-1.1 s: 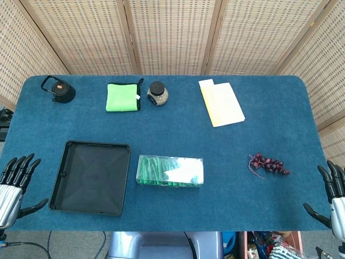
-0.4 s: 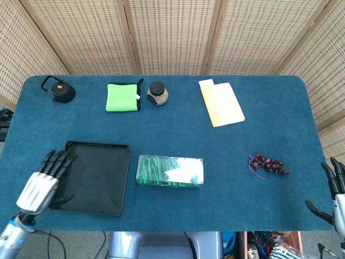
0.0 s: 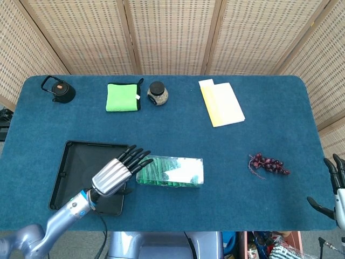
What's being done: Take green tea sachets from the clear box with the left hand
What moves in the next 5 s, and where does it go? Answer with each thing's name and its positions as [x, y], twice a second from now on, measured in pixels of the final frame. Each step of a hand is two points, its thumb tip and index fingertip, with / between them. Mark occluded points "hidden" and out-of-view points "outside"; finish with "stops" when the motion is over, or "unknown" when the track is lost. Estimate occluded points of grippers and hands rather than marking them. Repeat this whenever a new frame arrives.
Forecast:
clear plastic box with hinged lid: [170, 171] [170, 171] [170, 171] [170, 170] [171, 168] [170, 160] stops
left robot hand: [132, 190]/[153, 160] [146, 186]/[165, 161] [150, 184]/[169, 161] [154, 169]/[167, 152] [156, 152]/[164, 141] [150, 141]/[157, 130] [149, 153]/[162, 133] [157, 167]/[169, 156] [173, 171]/[185, 162] [177, 173]/[189, 164] [177, 174]/[189, 165]
right robot hand: [308, 198]/[325, 159] [308, 195]/[325, 156] [308, 194]/[325, 155] [309, 193]/[326, 154] [311, 192]/[328, 153] [311, 191]/[328, 152] [312, 190]/[329, 151] [312, 190]/[329, 151] [314, 189]/[332, 151] stops

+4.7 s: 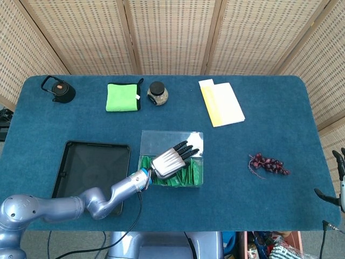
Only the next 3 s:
green tea sachets: [177, 173] [177, 173] [177, 172] [178, 170] [173, 157] [141, 150] [103, 160]
left robot hand: [177, 174]/[189, 165] [177, 174]/[189, 165] [179, 171]/[188, 164] [179, 166]/[185, 161] [169, 152]/[172, 148] [134, 144]/[137, 140] [99, 151]/[102, 147]
right robot hand: [315, 189]/[333, 151] [315, 189]/[332, 151] [314, 189]/[332, 151] [314, 190]/[332, 151] [313, 190]/[330, 151] [311, 191]/[327, 152] [308, 191]/[323, 152]

